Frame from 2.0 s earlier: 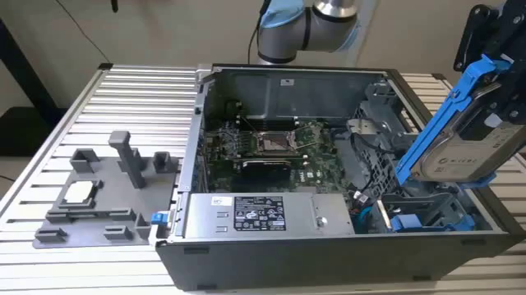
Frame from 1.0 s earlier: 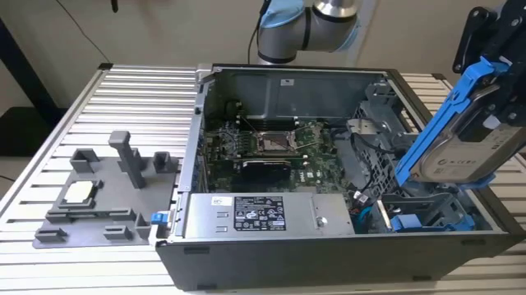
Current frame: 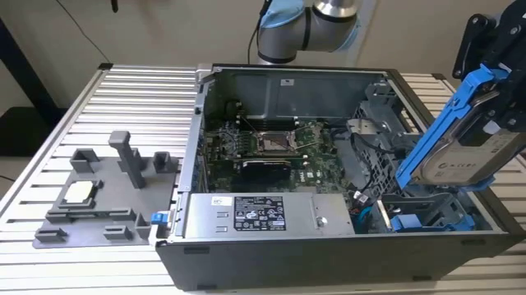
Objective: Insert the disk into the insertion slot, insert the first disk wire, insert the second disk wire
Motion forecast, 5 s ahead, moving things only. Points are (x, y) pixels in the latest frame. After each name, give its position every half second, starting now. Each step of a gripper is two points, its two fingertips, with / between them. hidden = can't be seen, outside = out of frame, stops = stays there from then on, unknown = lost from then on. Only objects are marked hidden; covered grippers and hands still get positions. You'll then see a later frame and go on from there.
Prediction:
hard disk in blue caddy: (478, 135) (476, 138) (475, 142) (473, 145) (471, 149) (468, 152) (465, 155) (462, 158) (461, 161) (459, 163) (457, 165)
gripper: (454, 128)/(467, 143) (454, 131)/(467, 146) (453, 134)/(465, 149) (450, 137)/(463, 153) (448, 141)/(460, 157) (444, 146)/(456, 161) (442, 150)/(453, 165) (440, 152)/(451, 168) (438, 155)/(449, 170) (436, 157)/(447, 172) (435, 160)/(446, 175)

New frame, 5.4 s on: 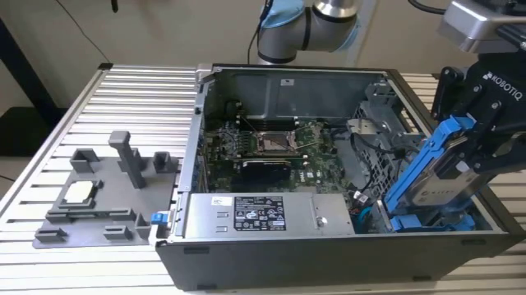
hard disk in blue caddy: (456, 167) (454, 171) (451, 174) (448, 178) (445, 181) (443, 184) (440, 187) stops
gripper: (434, 161)/(445, 176) (433, 164)/(444, 179) (431, 167)/(442, 182) (428, 171)/(438, 186) (424, 175)/(434, 190) (421, 179)/(430, 194) (417, 184)/(427, 198) (415, 187)/(424, 201) (413, 189)/(422, 204) (413, 189)/(422, 203) (418, 183)/(427, 198)

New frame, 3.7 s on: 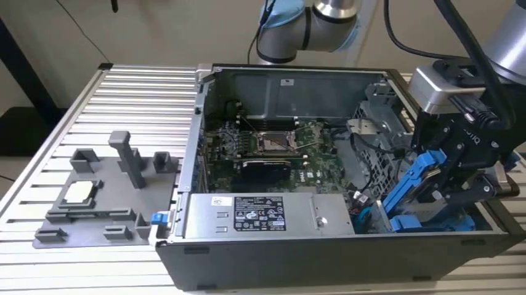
gripper: (414, 188)/(423, 203) (413, 189)/(422, 204) (415, 186)/(424, 201) (420, 183)/(430, 198) (421, 184)/(430, 199) (421, 185)/(430, 200) (419, 182)/(432, 202) (419, 182)/(432, 202) (418, 179)/(434, 204) (421, 175)/(438, 200) (422, 174)/(439, 199)

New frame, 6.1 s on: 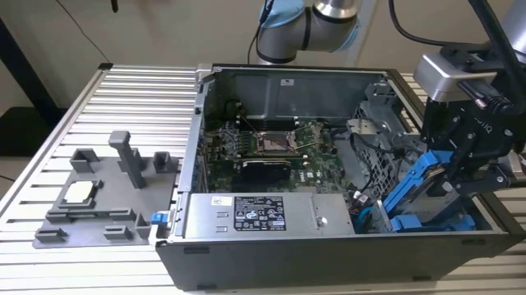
hard disk in blue caddy: (439, 191) (436, 190) (429, 199) (414, 224) stops
gripper: (424, 179)/(435, 195) (421, 178)/(430, 192) (420, 177)/(429, 191) (419, 173)/(432, 193) (420, 173)/(432, 193) (423, 173)/(435, 192) (428, 172)/(441, 192) (434, 172)/(447, 192) (438, 172)/(452, 191) (442, 171)/(457, 191) (444, 170)/(459, 189)

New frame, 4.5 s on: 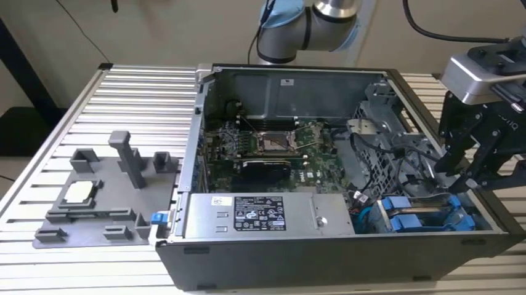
gripper: (442, 171)/(457, 191) (444, 170)/(459, 189) (443, 168)/(458, 186) (442, 166)/(457, 184) (442, 165)/(457, 183) (443, 165)/(458, 182) (448, 164)/(464, 182) (451, 164)/(467, 182) (453, 163)/(469, 181) (450, 162)/(466, 178) (449, 162)/(465, 178)

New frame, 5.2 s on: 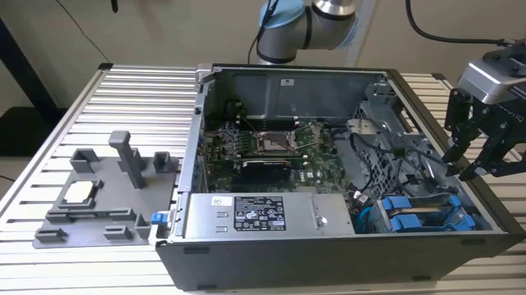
gripper: (449, 162)/(464, 178) (454, 169)/(459, 174) (454, 170)/(459, 175) (455, 174)/(460, 179) (455, 174)/(460, 179) (455, 174)/(460, 180) (455, 175)/(460, 181) stops

